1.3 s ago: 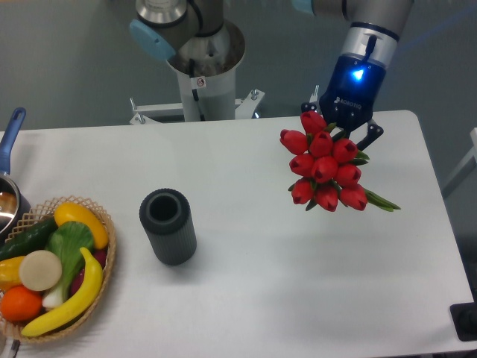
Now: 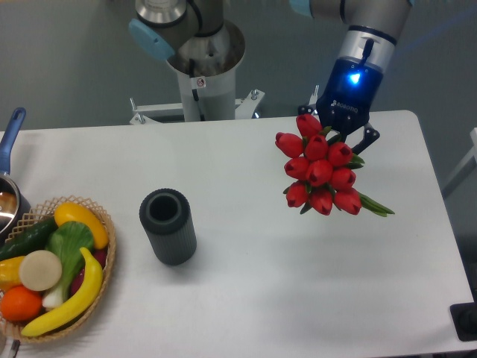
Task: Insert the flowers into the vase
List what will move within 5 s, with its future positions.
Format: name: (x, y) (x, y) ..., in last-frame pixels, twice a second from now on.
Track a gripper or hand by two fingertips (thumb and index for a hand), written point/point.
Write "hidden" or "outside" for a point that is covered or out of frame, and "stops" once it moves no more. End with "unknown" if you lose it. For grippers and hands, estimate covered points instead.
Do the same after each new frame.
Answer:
red tulip bouquet: (322, 170) (294, 170) (233, 154) (174, 140) (133, 136) (124, 139) (127, 150) (135, 167) (144, 182) (153, 191) (161, 199)
gripper: (323, 177)/(311, 172) (299, 183)/(287, 177) (243, 175)/(232, 166) (187, 177)/(177, 167) (140, 172)/(132, 161) (131, 179)/(124, 168) (131, 183)/(124, 172) (136, 194)/(130, 183) (143, 203)/(136, 192) (153, 211)/(146, 200) (162, 218)/(154, 206)

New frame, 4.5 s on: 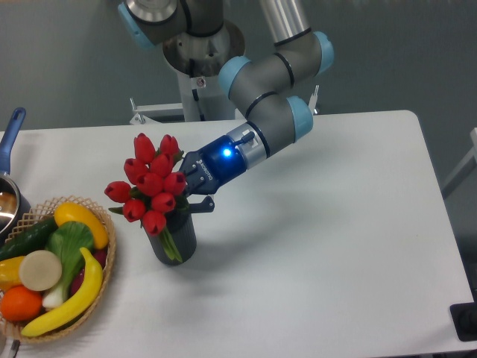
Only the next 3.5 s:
red tulip bouquet: (153, 191) (161, 199) (165, 201) (165, 203) (160, 205) (160, 205) (162, 208) (164, 211)
human hand: outside outside outside outside outside (155, 304)/(198, 262) (153, 269)/(196, 234) (157, 263)/(197, 231)
gripper: (153, 211)/(146, 200) (162, 218)/(154, 206) (173, 223)/(157, 200) (188, 227)/(161, 190) (208, 218)/(179, 186) (277, 172)/(239, 152) (373, 122)/(328, 116) (386, 91)/(347, 79)

